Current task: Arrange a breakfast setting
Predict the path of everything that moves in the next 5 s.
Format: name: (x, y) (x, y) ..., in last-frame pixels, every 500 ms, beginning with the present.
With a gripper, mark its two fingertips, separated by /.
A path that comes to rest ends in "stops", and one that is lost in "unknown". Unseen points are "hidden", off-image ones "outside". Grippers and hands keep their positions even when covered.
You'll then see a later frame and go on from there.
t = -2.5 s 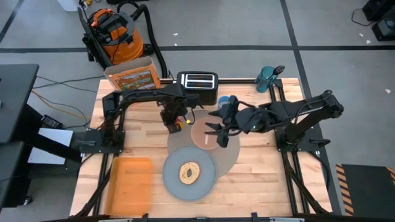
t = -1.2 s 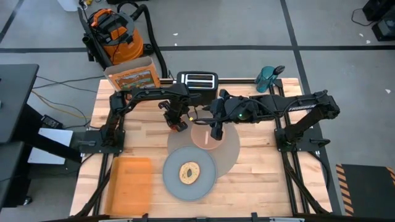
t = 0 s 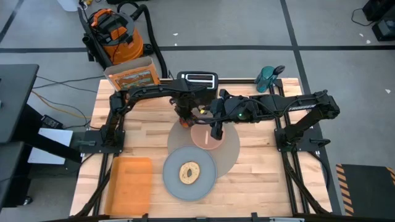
teal utensil cup: (265, 80) (265, 80) (265, 80) (265, 80) (265, 80) (265, 80) (264, 80) (263, 80) (259, 74) (252, 78) (246, 86)
robot's left gripper: (183, 119)/(185, 122) (188, 112)/(190, 115) (190, 100)/(192, 103) (191, 91)/(192, 95) (189, 82)/(190, 86) (180, 55)/(181, 59) (178, 50)/(179, 54) (177, 51)/(178, 55) (177, 53)/(178, 56) (176, 54)/(177, 58) (175, 57)/(176, 61)
robot's right gripper: (200, 119)/(203, 109) (205, 117)/(208, 108) (234, 98)/(239, 91) (256, 72)/(267, 69) (267, 65)/(277, 68) (275, 74)/(283, 80) (269, 78)/(274, 85) (267, 79)/(268, 84) (265, 80)/(265, 80) (257, 84)/(257, 84) (251, 91)/(252, 92)

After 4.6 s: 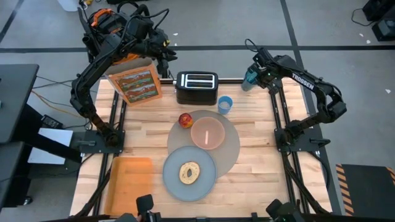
teal utensil cup: (251, 79) (245, 88) (246, 88) (246, 88) (246, 88) (249, 88) (253, 89) stops
metal spoon: hidden hidden hidden (252, 85) (252, 85) (254, 85) (258, 86) (258, 84) (256, 81) (249, 109) (244, 145)
robot's left gripper: (176, 54)/(177, 58) (175, 57)/(176, 61) (175, 57)/(176, 61) (181, 65)/(182, 69) (190, 83)/(191, 87) (191, 84)/(192, 88) (191, 84)/(192, 88) (192, 82)/(193, 86) (196, 86)/(196, 91) (184, 70)/(185, 74) (165, 83)/(165, 87)
robot's right gripper: (257, 84)/(257, 85) (251, 90)/(252, 91) (251, 84)/(257, 87) (254, 74)/(261, 75) (250, 76)/(257, 78) (253, 76)/(257, 77) (252, 77)/(252, 77) (255, 72)/(256, 72) (262, 57)/(262, 57) (253, 100)/(253, 100) (239, 136)/(240, 136)

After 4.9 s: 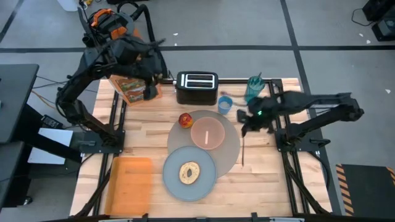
metal spoon: (244, 145) (243, 145) (241, 145) (241, 145) (241, 145) (241, 146) (236, 143) (232, 141) stops
robot's left gripper: (169, 76)/(170, 80) (162, 107)/(160, 112) (162, 123)/(160, 127) (165, 122)/(163, 127) (167, 122)/(165, 126) (168, 121)/(166, 126) (168, 121)/(166, 125) (168, 119)/(166, 124) (168, 100)/(167, 105) (149, 60)/(153, 67) (147, 60)/(150, 67)
robot's right gripper: (243, 130)/(243, 130) (240, 137)/(240, 137) (240, 132)/(241, 132) (235, 132)/(237, 132) (240, 139)/(244, 139) (240, 143)/(243, 143) (239, 139)/(240, 139) (231, 138)/(233, 138) (230, 137)/(233, 136) (228, 130)/(230, 128) (229, 128)/(231, 122)

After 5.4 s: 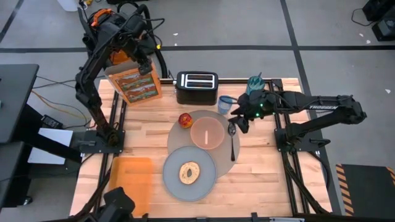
orange cereal box: (134, 81) (136, 82) (139, 84) (137, 77) (156, 81) (169, 85) (180, 87) (196, 95) (226, 111) (238, 115) (236, 115)
robot's left gripper: (147, 60)/(151, 67) (147, 78)/(150, 83) (149, 71)/(149, 71) (137, 71)/(137, 71) (147, 75)/(147, 75) (153, 79)/(153, 79) (166, 78)/(166, 78) (154, 76)/(154, 84) (158, 73)/(160, 81) (170, 58)/(172, 65) (170, 61)/(173, 69)
robot's right gripper: (228, 121)/(231, 115) (227, 113)/(229, 106) (225, 104)/(226, 97) (225, 99)/(228, 90) (201, 105)/(202, 90) (200, 101)/(197, 86) (203, 94)/(200, 84) (220, 97)/(216, 89) (246, 111)/(243, 103) (257, 115)/(256, 108) (250, 115)/(248, 106)

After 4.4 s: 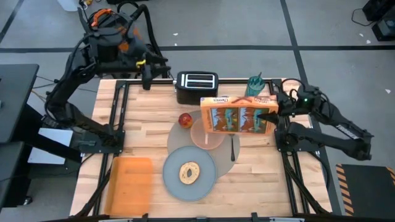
orange cereal box: (239, 115) (237, 115) (234, 116) (232, 116) (233, 116) (226, 117) (229, 116) (232, 117) (225, 114) (224, 113) (231, 115)
robot's right gripper: (256, 116)/(255, 109) (251, 114)/(250, 106) (251, 116)/(249, 107) (250, 116)/(248, 107) (251, 117)/(250, 108) (244, 117)/(242, 108) (246, 117)/(245, 109) (250, 119)/(248, 110) (241, 115)/(241, 107) (239, 120)/(237, 112) (246, 117)/(245, 109)

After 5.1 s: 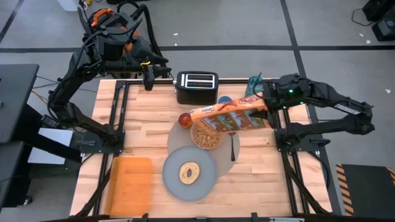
orange cereal box: (232, 115) (239, 118) (256, 115) (268, 101) (275, 87) (276, 73) (269, 66) (257, 64) (238, 59) (187, 40) (155, 45)
robot's left gripper: (169, 61)/(172, 70) (165, 63)/(167, 71) (160, 67)/(163, 73) (170, 57)/(172, 66) (174, 52)/(176, 63) (228, 72)/(227, 88) (243, 80)/(241, 95) (238, 72)/(238, 74) (220, 63)/(220, 63) (170, 45)/(170, 46) (145, 41)/(146, 42)
robot's right gripper: (248, 116)/(247, 108) (256, 119)/(256, 112) (271, 118)/(270, 111) (284, 114)/(281, 105) (306, 102)/(302, 91) (303, 94)/(298, 82) (281, 89)/(278, 78) (274, 91)/(272, 78) (260, 98)/(257, 81) (252, 91)/(252, 78) (254, 83)/(256, 71)

